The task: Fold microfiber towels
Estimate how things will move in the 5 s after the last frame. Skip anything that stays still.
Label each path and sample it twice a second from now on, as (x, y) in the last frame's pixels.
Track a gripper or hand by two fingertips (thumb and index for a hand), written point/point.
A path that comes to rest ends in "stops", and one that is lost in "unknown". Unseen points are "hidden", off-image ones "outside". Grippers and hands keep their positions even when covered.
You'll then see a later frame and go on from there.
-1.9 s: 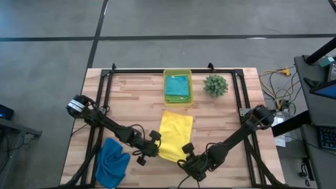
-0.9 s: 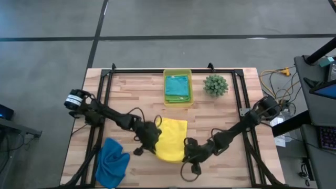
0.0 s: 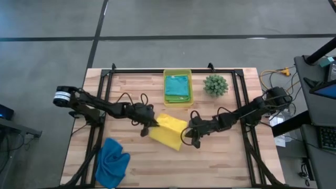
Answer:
yellow microfiber towel: (169, 131) (168, 127) (168, 123) (167, 120) (167, 120) (166, 120) (168, 122) (174, 129) (174, 128) stops
robot's left gripper: (160, 126)/(160, 126) (159, 121)/(159, 121) (160, 112)/(160, 112) (160, 109)/(161, 109) (159, 104)/(161, 107) (156, 102)/(158, 106) (153, 117)/(153, 117) (161, 130)/(161, 130) (164, 126)/(164, 126) (160, 118)/(160, 118) (160, 118)/(160, 118)
robot's right gripper: (185, 136)/(185, 136) (184, 129)/(184, 129) (186, 124)/(186, 124) (186, 122)/(186, 122) (184, 124)/(184, 124) (181, 123)/(181, 123) (179, 125)/(179, 125) (182, 140)/(182, 140) (182, 140)/(182, 140) (185, 142)/(185, 142) (180, 144)/(179, 140)

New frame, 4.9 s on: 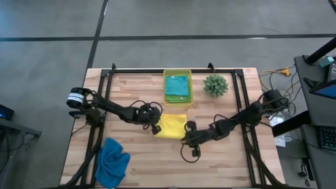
yellow microfiber towel: (171, 127) (174, 129) (175, 133) (175, 133) (175, 132) (172, 134) (173, 129) (172, 132) (172, 135) (171, 133) (170, 127)
robot's left gripper: (160, 118)/(160, 118) (162, 123)/(162, 123) (162, 127)/(162, 127) (163, 127)/(163, 127) (164, 126)/(164, 126) (165, 112)/(165, 112) (163, 110)/(164, 116) (176, 124)/(174, 132) (173, 130)/(172, 136) (165, 132)/(165, 134) (160, 123)/(160, 123)
robot's right gripper: (181, 143)/(181, 141) (181, 146)/(179, 137) (181, 144)/(181, 137) (181, 142)/(181, 137) (181, 138)/(181, 138) (179, 132)/(179, 132) (177, 123)/(177, 123) (178, 126)/(178, 126) (179, 126)/(179, 126) stops

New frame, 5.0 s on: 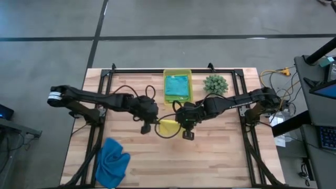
yellow microfiber towel: (170, 127) (172, 115) (177, 89) (177, 67) (177, 65) (177, 70) (176, 77) (176, 79) (176, 83) (177, 87) (177, 89)
hand on the left: outside outside outside (143, 164)/(142, 155) (143, 171)/(142, 162) (145, 182)/(145, 173) (145, 188)/(142, 183) outside outside outside outside
hand on the right: outside outside outside (216, 170)/(214, 161) (216, 175)/(213, 166) (213, 185)/(210, 178) outside outside outside outside outside
robot's left gripper: (160, 123)/(160, 123) (160, 112)/(160, 112) (166, 81)/(166, 81) (166, 55)/(166, 55) (163, 58)/(163, 58) (164, 69)/(164, 69) (163, 80)/(163, 80) (162, 80)/(162, 80) (164, 86)/(164, 86) (164, 86)/(165, 89) (170, 82)/(170, 84)
robot's right gripper: (181, 127)/(181, 127) (183, 115)/(183, 115) (188, 82)/(188, 82) (188, 56)/(188, 56) (187, 60)/(187, 60) (187, 72)/(187, 72) (186, 85)/(186, 85) (185, 83)/(185, 83) (186, 88)/(186, 88) (187, 94)/(187, 92) (189, 87)/(190, 83)

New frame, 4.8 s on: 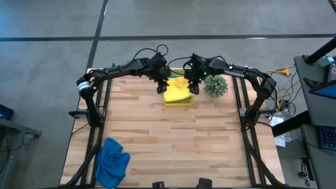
robot's left gripper: (168, 80)/(168, 85) (171, 87)/(171, 88) (169, 86)/(169, 86) (171, 89)/(171, 89) (169, 88)/(169, 88) (165, 82)/(165, 82) (163, 79)/(164, 79) (155, 84)/(155, 84) (154, 87)/(154, 88) (163, 84)/(163, 85) (181, 82)/(182, 86)
robot's right gripper: (187, 88)/(188, 84) (189, 93)/(189, 92) (189, 98)/(189, 98) (188, 89)/(188, 89) (192, 95)/(192, 94) (194, 95)/(194, 94) (183, 94)/(183, 93) (185, 99)/(183, 92) (190, 90)/(189, 86) (184, 82)/(184, 82) (188, 80)/(188, 80)

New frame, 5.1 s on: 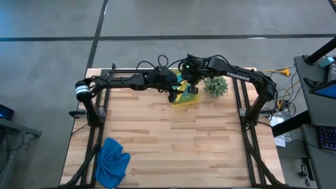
yellow microfiber towel: (181, 89) (181, 89) (182, 88) (181, 86) (178, 77) (174, 90) (169, 119) (167, 132) (168, 134) (171, 142) (170, 144)
robot's left gripper: (181, 84)/(183, 90) (178, 82)/(183, 89) (180, 87)/(184, 94) (172, 85)/(172, 85) (161, 66)/(161, 66) (160, 80)/(160, 80) (153, 115)/(153, 115) (154, 124)/(154, 124) (154, 132)/(154, 132) (159, 161)/(159, 161) (158, 159)/(158, 159)
robot's right gripper: (188, 80)/(188, 80) (189, 80)/(189, 80) (190, 78)/(190, 78) (191, 79)/(191, 79) (187, 68)/(187, 67) (185, 81)/(185, 81) (179, 120)/(179, 120) (180, 125)/(180, 125) (179, 129)/(179, 129) (184, 155)/(184, 155) (182, 151)/(182, 151)

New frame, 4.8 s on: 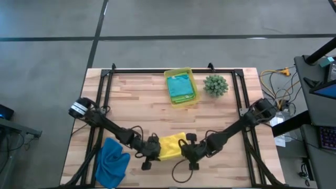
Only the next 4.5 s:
yellow microfiber towel: (172, 146) (168, 142) (163, 134) (161, 130) (160, 130) (163, 137) (162, 137) (161, 141) stops
robot's left gripper: (159, 162)/(159, 162) (156, 154)/(156, 154) (152, 143)/(152, 143) (150, 138)/(150, 138) (152, 144)/(152, 144) (151, 143)/(151, 143) (147, 141)/(147, 141) (147, 145)/(147, 145) stops
robot's right gripper: (184, 155)/(184, 154) (180, 146)/(180, 146) (175, 135)/(175, 135) (171, 128)/(171, 128) (173, 136)/(173, 136) (172, 139)/(172, 139) (170, 135)/(170, 135) (168, 132)/(169, 131) (172, 143)/(171, 138) (171, 140)/(170, 137)

